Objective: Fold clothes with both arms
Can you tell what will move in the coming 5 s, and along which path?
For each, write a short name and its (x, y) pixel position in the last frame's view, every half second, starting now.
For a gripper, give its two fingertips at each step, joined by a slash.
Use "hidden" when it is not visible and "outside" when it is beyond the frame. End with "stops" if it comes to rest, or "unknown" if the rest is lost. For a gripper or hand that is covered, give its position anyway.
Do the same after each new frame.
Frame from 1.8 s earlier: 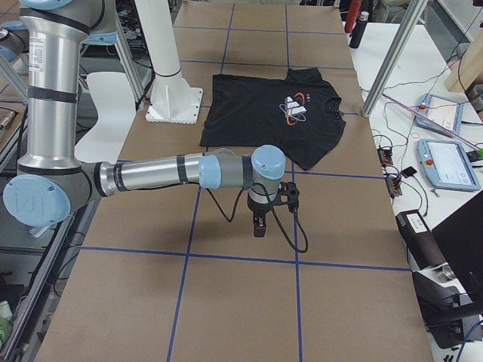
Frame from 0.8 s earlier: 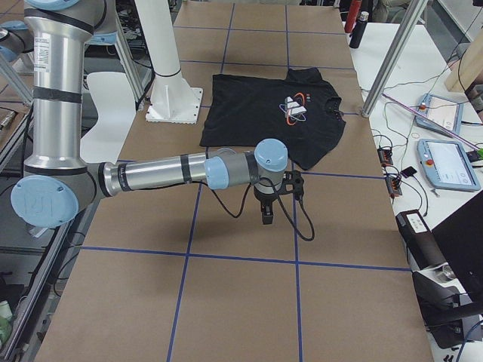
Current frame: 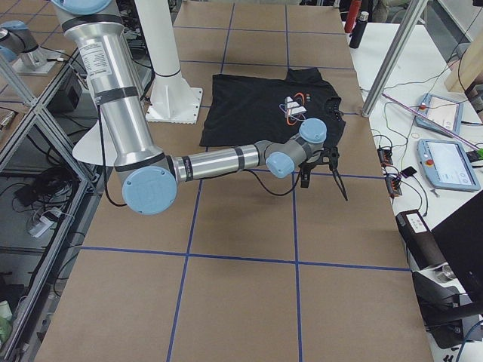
robot's left gripper: outside outside outside outside outside outside outside outside outside outside outside/(288, 2)
robot's right gripper: (304, 166)/(303, 185) (309, 162)/(311, 180) (307, 160)/(310, 173) (307, 161)/(309, 170) (307, 162)/(309, 171) (306, 165)/(308, 171) (308, 164)/(308, 164) (307, 131)/(307, 132) (305, 118)/(305, 118) (304, 114)/(304, 120) (298, 107)/(297, 123)

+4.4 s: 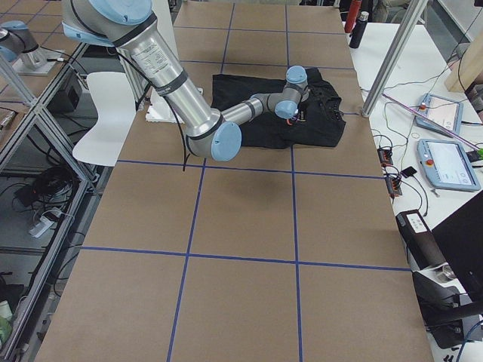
robot's left gripper: outside outside (303, 17)/(300, 21) (312, 41)/(308, 45) (317, 54)/(314, 58) (317, 63)/(317, 66) (316, 66)/(316, 68) (316, 67)/(315, 69) stops
robot's right gripper: (304, 117)/(304, 118) (300, 107)/(300, 122) (288, 108)/(288, 125) (280, 109)/(280, 127) (278, 110)/(278, 128) (278, 113)/(278, 130) stops

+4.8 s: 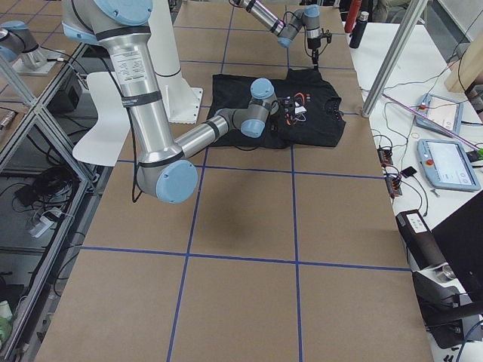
robot's left gripper: (315, 69)/(315, 70) (316, 67)/(316, 67) (312, 60)/(312, 60) (310, 64)/(310, 64) (308, 79)/(308, 79) (306, 82)/(307, 82) (295, 68)/(297, 68) (286, 60)/(287, 60) stops
robot's right gripper: (278, 116)/(277, 134) (278, 116)/(277, 134) (277, 115)/(277, 132) (277, 114)/(277, 131) (277, 115)/(277, 132) (278, 114)/(277, 132) (274, 111)/(269, 128) (243, 117)/(234, 131) (217, 133)/(207, 145) (207, 138)/(197, 149) (206, 139)/(197, 150)

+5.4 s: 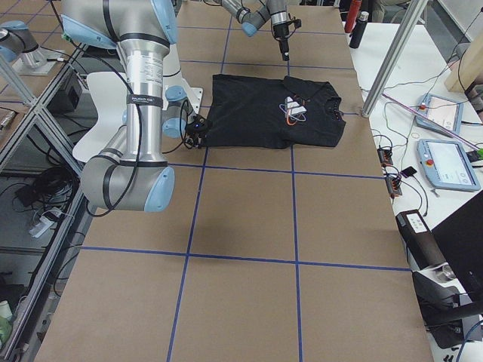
robot's left gripper: (285, 61)/(287, 61) (285, 62)/(287, 62) (267, 65)/(273, 65) (233, 66)/(241, 68) (215, 71)/(222, 74) (212, 73)/(218, 77) (212, 75)/(216, 78) (212, 76)/(216, 79) (213, 77)/(214, 78) (213, 72)/(213, 72) (207, 61)/(207, 61)
robot's right gripper: (206, 140)/(199, 149) (204, 141)/(204, 141) (204, 138)/(203, 139) (204, 139)/(203, 139) (204, 139)/(203, 140) (204, 139)/(203, 140) (204, 139)/(203, 140) (203, 139)/(203, 140) (203, 139)/(203, 140) (203, 138)/(203, 139) (195, 134)/(195, 134)

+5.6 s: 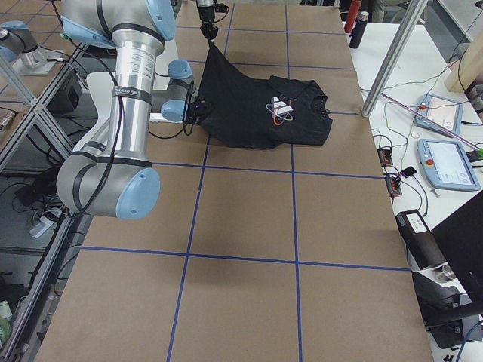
black printed T-shirt: (260, 108) (268, 108) (276, 108) (283, 109) (289, 109) (291, 109) (293, 110) stops
robot's left gripper: (211, 49)/(211, 49) (234, 42)/(234, 42) (262, 48)/(262, 48) (279, 55)/(279, 55) (294, 58)/(294, 58) (306, 62)/(306, 62) (313, 67)/(313, 67) (314, 70)/(314, 70) (314, 70)/(316, 70) (315, 64)/(323, 64) (315, 62)/(322, 61)
robot's right gripper: (198, 124)/(198, 124) (228, 117)/(228, 117) (259, 117)/(259, 117) (286, 125)/(286, 125) (301, 130)/(300, 130) (307, 136)/(307, 136) (312, 140)/(312, 140) (316, 142)/(315, 142) (322, 134)/(317, 138) (314, 122)/(304, 132) (288, 121)/(277, 131)

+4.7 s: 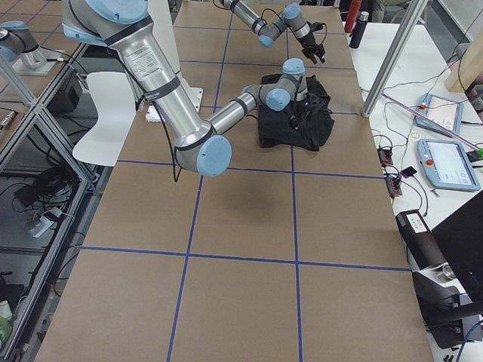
robot's right gripper: (304, 120)/(294, 130) (283, 123)/(271, 133) (269, 130)/(258, 140) (262, 134)/(252, 143) (261, 135)/(252, 143) (260, 137)/(255, 142) (255, 138)/(255, 138) (248, 134)/(248, 134) (257, 134)/(253, 138) (264, 134)/(252, 145) (270, 134)/(258, 144)

